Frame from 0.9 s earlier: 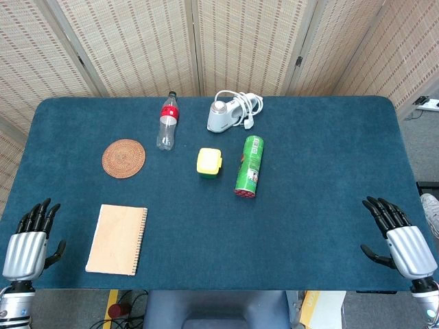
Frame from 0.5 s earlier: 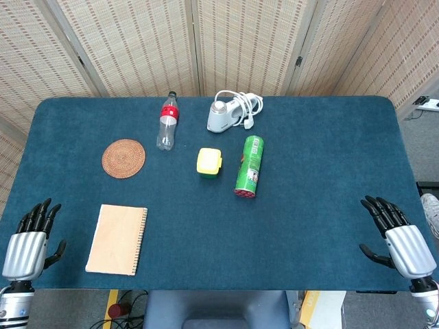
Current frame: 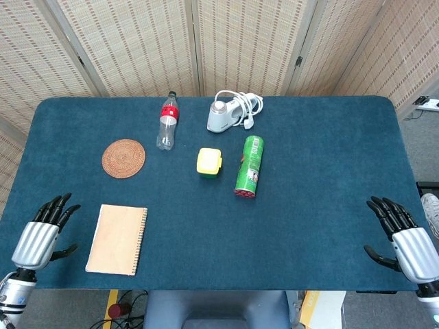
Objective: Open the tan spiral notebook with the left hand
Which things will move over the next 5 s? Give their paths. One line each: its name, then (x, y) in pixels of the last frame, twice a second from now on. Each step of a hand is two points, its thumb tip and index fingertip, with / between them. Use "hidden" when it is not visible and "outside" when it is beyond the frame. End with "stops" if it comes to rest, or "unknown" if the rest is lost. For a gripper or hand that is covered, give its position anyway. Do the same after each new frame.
tan spiral notebook: (117, 239) (117, 239) (117, 239) (117, 239) (122, 239) (135, 239) (146, 239) (155, 237) (161, 235) (159, 233) (143, 228)
left robot hand: (76, 245)/(80, 206) (79, 239)/(90, 202) (85, 236)/(99, 200) (90, 237)/(106, 202) (97, 241)/(114, 205) (109, 242)/(125, 206) (120, 242)/(135, 207) (129, 240)/(147, 208) (140, 239)/(161, 213) (146, 238)/(162, 224) (133, 225)/(145, 215)
right robot hand: (365, 246)/(367, 202) (369, 248)/(372, 204) (367, 248)/(370, 204) (366, 248)/(368, 204) (366, 249)/(369, 204) (367, 248)/(370, 203) (367, 248)/(370, 203) (367, 248)/(370, 203) (368, 247)/(372, 203) (371, 248)/(376, 203) (373, 249)/(378, 204)

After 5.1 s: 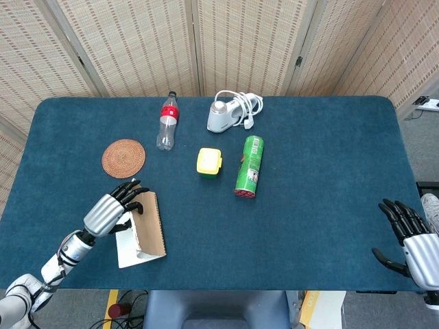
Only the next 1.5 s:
tan spiral notebook: (139, 227) (155, 230) (176, 232) (177, 233)
left robot hand: (130, 223)/(141, 213) (162, 225)/(173, 219) (196, 224)/(215, 199) (155, 209)/(165, 179)
right robot hand: (373, 249)/(379, 204) (378, 252)/(386, 207) (383, 253)/(392, 208) (381, 250)/(389, 206)

